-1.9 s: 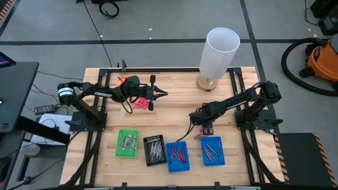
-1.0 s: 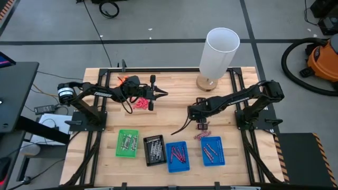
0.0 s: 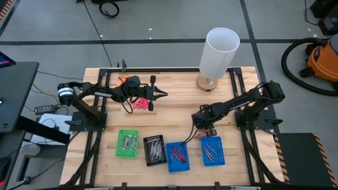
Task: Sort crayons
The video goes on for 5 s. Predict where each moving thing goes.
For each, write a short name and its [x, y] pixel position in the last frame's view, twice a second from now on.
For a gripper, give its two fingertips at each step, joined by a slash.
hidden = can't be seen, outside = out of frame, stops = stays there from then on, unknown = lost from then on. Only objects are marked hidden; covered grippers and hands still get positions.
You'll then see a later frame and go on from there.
pink crayon: hidden hidden hidden hidden hidden hidden hidden [185, 128] [181, 132] [179, 140] [180, 147]
robot's left gripper: [168, 94]/[168, 95] [168, 94]/[168, 95] [169, 96]/[168, 97] [169, 94]/[168, 95] [169, 94]/[168, 95] [169, 94]/[168, 95] [168, 93]/[168, 94] [168, 94]/[168, 94] [169, 93]/[168, 94] [169, 97]/[169, 98] [169, 109]/[168, 110]
robot's right gripper: [205, 126]/[204, 122] [203, 126]/[202, 122] [203, 124]/[202, 122] [199, 119]/[199, 119] [196, 119]/[196, 119] [195, 121]/[195, 121] [191, 122]/[191, 121] [188, 126]/[188, 126] [185, 133]/[184, 132] [180, 142]/[179, 141] [182, 146]/[181, 146]

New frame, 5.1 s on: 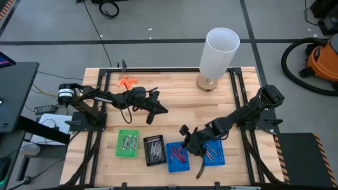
pink crayon: hidden [206, 127] hidden hidden hidden hidden [202, 131] [187, 136] [179, 148] [178, 153] [179, 154]
robot's left gripper: [168, 111]/[168, 112] [168, 125]/[168, 126] [170, 127]/[170, 128] [170, 125]/[170, 126] [169, 125]/[169, 126] [169, 125]/[169, 126] [169, 125]/[169, 126] [168, 126]/[168, 127] [169, 123]/[169, 124] stops
robot's right gripper: [182, 147]/[182, 146] [180, 150]/[180, 149] [185, 147]/[182, 144] [196, 131]/[194, 128] [205, 127]/[204, 123] [210, 128]/[208, 126] [204, 123]/[204, 123] [190, 135]/[189, 134] [180, 148]/[179, 148] [180, 149]/[178, 147] [190, 137]/[188, 134]

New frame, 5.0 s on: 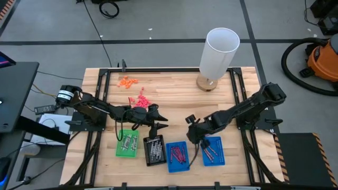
robot's left gripper: [168, 121]/[168, 126] [168, 121]/[169, 126] [168, 121]/[168, 126] [168, 121]/[168, 126] [168, 121]/[168, 126] [168, 122]/[168, 127] [164, 135]/[163, 140] [160, 139]/[160, 144] [160, 143]/[159, 148] [162, 134]/[162, 139] [162, 134]/[163, 139]
robot's right gripper: [190, 137]/[188, 134] [192, 138]/[191, 135] [195, 138]/[194, 135] [196, 139]/[194, 135] [197, 138]/[196, 134] [194, 135]/[193, 134] [192, 133]/[192, 133] [184, 132]/[184, 132] [179, 137]/[179, 136] [176, 157]/[176, 157] [179, 162]/[176, 160]

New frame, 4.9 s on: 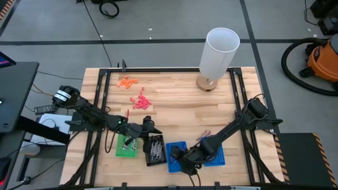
robot's right gripper: [179, 162]/[177, 161] [182, 159]/[178, 157] [181, 163]/[179, 160] [179, 165]/[177, 163] [181, 166]/[179, 163] [184, 168]/[182, 165] [183, 167]/[181, 165] [183, 162]/[182, 161] [187, 151]/[187, 150] [202, 147]/[202, 146] [216, 149]/[216, 148]

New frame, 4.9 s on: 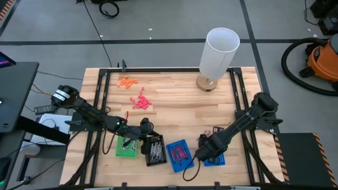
robot's right gripper: [216, 148]/[217, 147] [216, 150]/[217, 148] [207, 136]/[207, 132] [202, 136]/[200, 131] [203, 140]/[200, 135] [201, 137]/[198, 132] [199, 135]/[197, 130] [198, 132]/[198, 131] [197, 128]/[197, 127] [208, 142]/[209, 141] [213, 150]/[214, 148]

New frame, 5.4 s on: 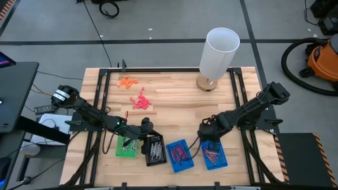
light pink crayon: hidden [205, 137] [205, 137] [205, 137] [205, 136] [204, 136] hidden hidden [210, 155] stops
robot's right gripper: [213, 140]/[213, 137] [207, 132]/[207, 128] [205, 137]/[204, 131] [206, 136]/[205, 131] [205, 131]/[204, 127] [202, 126]/[202, 126] [204, 129]/[204, 129] [218, 146]/[218, 146] [216, 153]/[216, 153] [217, 157]/[218, 154] [208, 140]/[209, 137]

